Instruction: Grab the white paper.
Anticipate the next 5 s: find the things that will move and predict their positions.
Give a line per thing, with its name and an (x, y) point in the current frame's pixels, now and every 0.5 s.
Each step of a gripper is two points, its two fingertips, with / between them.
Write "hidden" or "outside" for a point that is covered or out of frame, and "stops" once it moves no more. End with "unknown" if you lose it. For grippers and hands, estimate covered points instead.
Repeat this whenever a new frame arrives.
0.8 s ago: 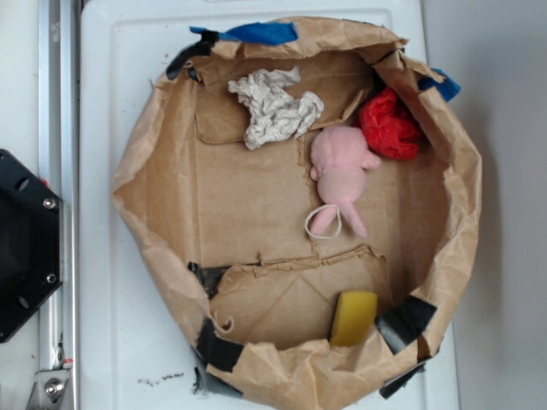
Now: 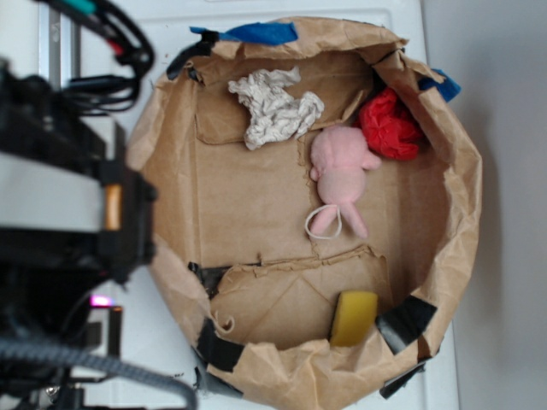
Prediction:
robot's right gripper: (84, 182)/(82, 320) (191, 140)/(193, 261) (196, 107)/(263, 193) (190, 121)/(276, 192) (226, 128)/(314, 187) (263, 111)/(348, 149) (240, 100)/(327, 121) (237, 123)/(321, 147) (237, 124)/(321, 141) (247, 153)/(332, 163) (256, 155)/(339, 164)

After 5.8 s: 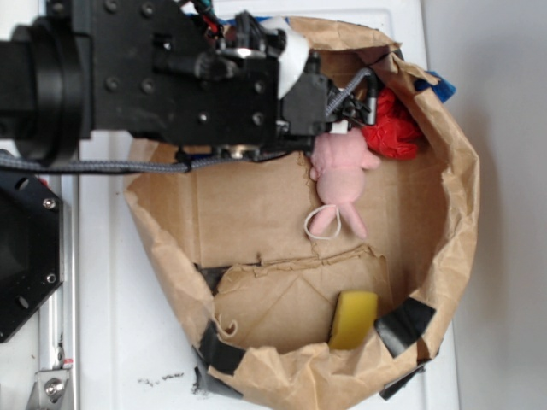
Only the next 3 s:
crumpled white paper: hidden hidden hidden (260, 113) (254, 118) (260, 135) (285, 160)
robot's right gripper: (242, 100)/(321, 101) (233, 93)/(310, 92) (205, 113)/(276, 115) (209, 118)/(269, 122) (215, 122)/(255, 126) (246, 138)/(282, 154) (282, 164)/(317, 198)

